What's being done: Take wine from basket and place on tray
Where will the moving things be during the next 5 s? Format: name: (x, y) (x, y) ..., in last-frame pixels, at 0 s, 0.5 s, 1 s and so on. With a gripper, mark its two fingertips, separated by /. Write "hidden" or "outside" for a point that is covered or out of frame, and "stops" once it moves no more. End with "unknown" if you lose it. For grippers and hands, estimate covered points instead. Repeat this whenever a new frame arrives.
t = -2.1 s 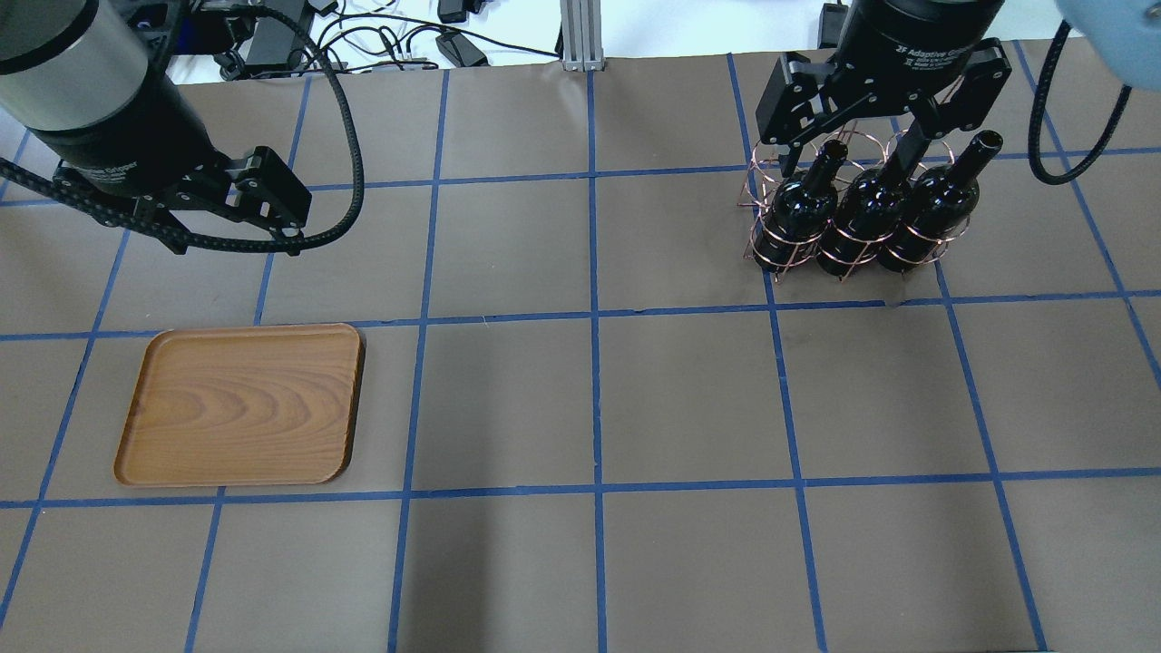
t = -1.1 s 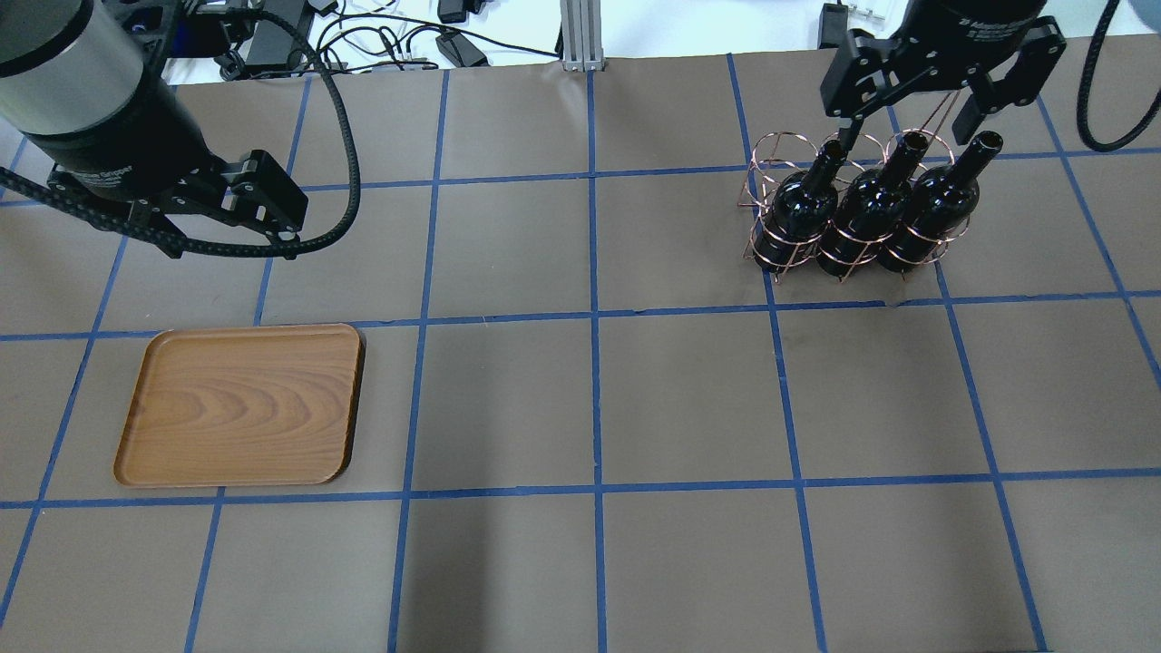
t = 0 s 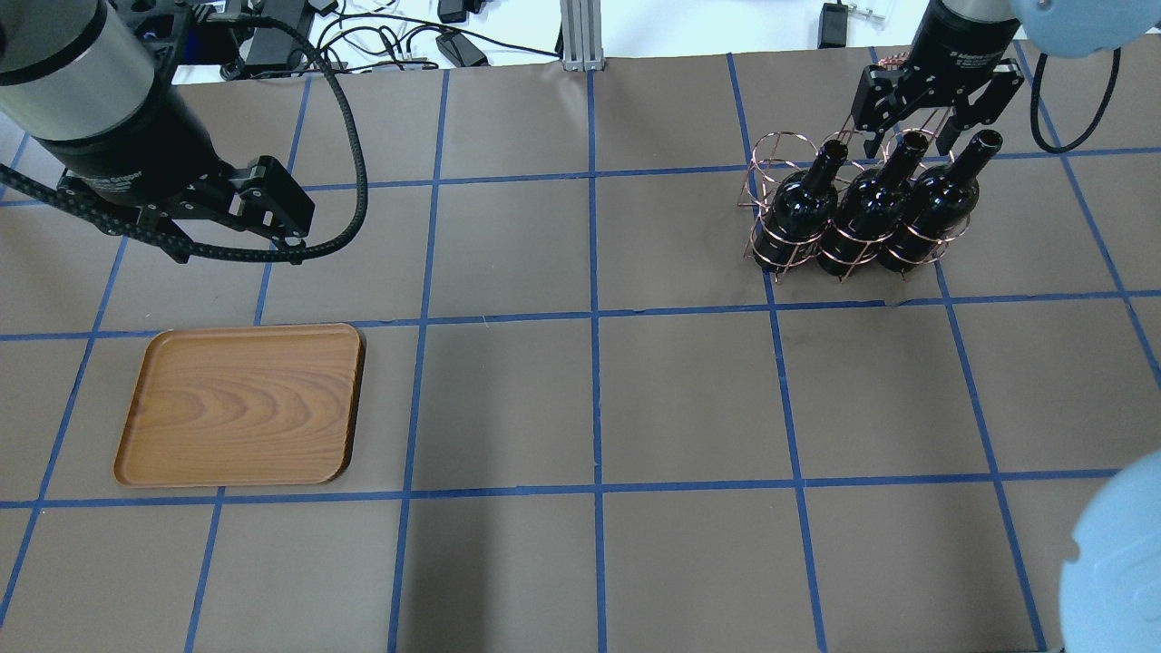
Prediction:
dark wine bottle: (869, 209) (869, 209) (878, 199) (907, 170) (896, 228) (736, 313) (620, 342) (505, 370) (435, 394) (433, 402) (432, 410)
robot's left gripper: (192, 254)/(296, 255) (191, 254)/(295, 254) (194, 253)/(298, 253) (180, 248)/(284, 247) (140, 247)/(244, 243) (86, 244)/(189, 244) (30, 249)/(131, 251) (15, 254)/(115, 255) stops
robot's right gripper: (871, 151)/(943, 148) (873, 169)/(926, 166) (891, 154)/(921, 152) (935, 112)/(969, 109) (923, 170)/(962, 169) (725, 263)/(761, 265) (547, 337)/(579, 343) (437, 350)/(465, 360) (400, 359)/(428, 370) (392, 368)/(433, 384) (413, 310)/(498, 335)

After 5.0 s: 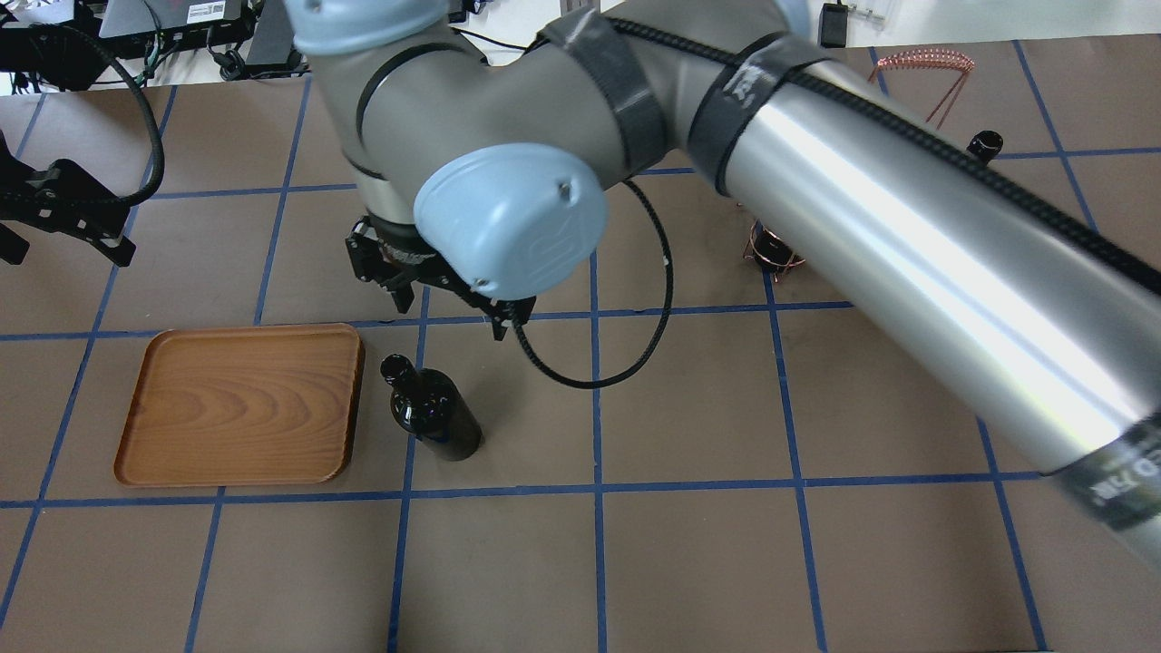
robot's left gripper: (24, 255)/(124, 257) (126, 252)/(224, 257) (285, 306)/(380, 312) (315, 323)/(409, 330) (337, 342)/(429, 353) (345, 358)/(435, 371) (354, 380)/(439, 392) (368, 382)/(440, 392) (373, 387)/(438, 396) (384, 392)/(432, 399) (395, 391)/(421, 395)
robot's right gripper: (414, 308)/(500, 333) (572, 247)/(674, 248) (706, 205)/(813, 196) (754, 195)/(862, 189) (771, 170)/(879, 166) stops

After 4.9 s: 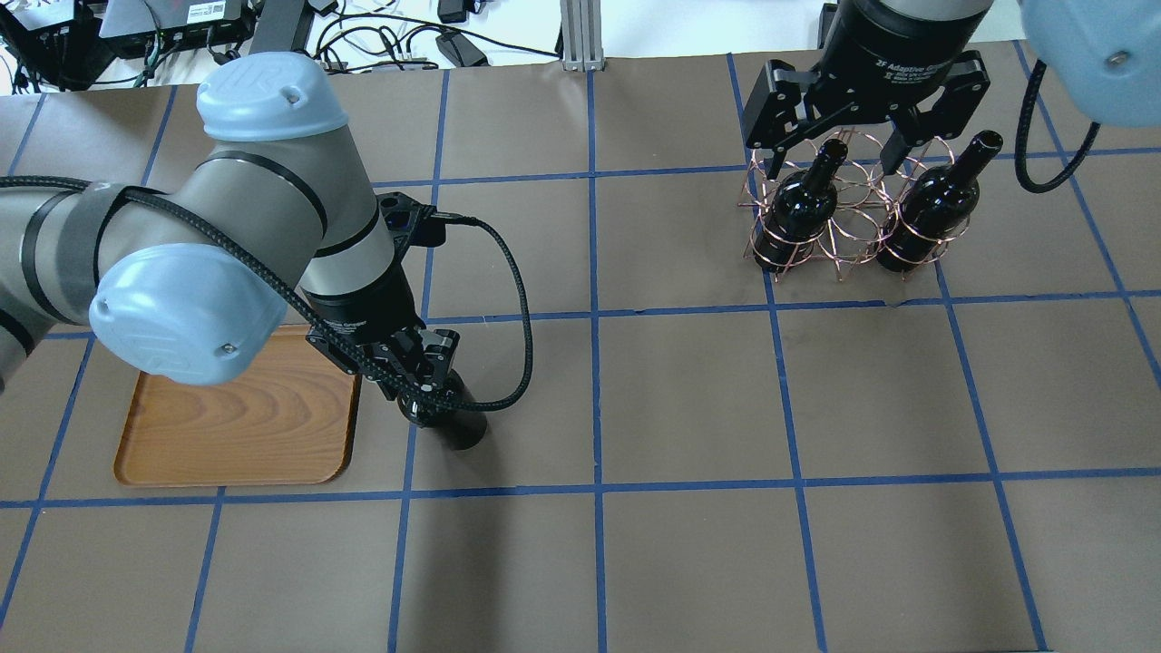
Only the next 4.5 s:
dark wine bottle: (437, 399) (409, 373) (331, 347) (242, 345) (201, 355) (191, 362) stops
robot's left gripper: (395, 393)/(422, 396) (378, 370)/(405, 373) (278, 331)/(306, 335) (167, 325)/(192, 330) (108, 339)/(132, 344) (110, 341)/(132, 346) (111, 342)/(135, 348) (84, 332)/(142, 344) (96, 305)/(171, 304) (176, 278)/(271, 270)

